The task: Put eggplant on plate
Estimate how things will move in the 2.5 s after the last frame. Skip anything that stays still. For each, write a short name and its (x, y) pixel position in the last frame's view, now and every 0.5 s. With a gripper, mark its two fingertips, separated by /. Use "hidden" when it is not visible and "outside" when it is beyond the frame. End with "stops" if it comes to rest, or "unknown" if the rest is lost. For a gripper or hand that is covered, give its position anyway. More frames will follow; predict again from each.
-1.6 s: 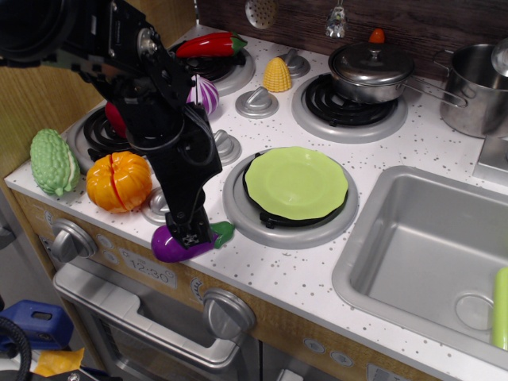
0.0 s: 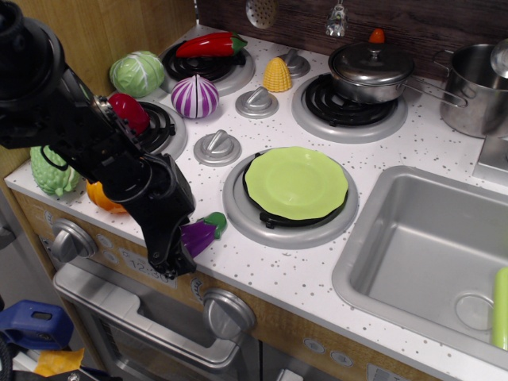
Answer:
purple toy eggplant: (192, 239) (195, 233) (210, 221) (243, 202) (275, 182) (302, 166)
light green plate: (296, 183) (296, 183) (298, 182) (302, 180) (306, 178) (310, 177)
black robot gripper: (181, 273)/(181, 225) (185, 264)/(181, 221) (201, 251)/(195, 212) (236, 233)/(227, 194) (271, 214)/(260, 176) (299, 199)/(286, 161)

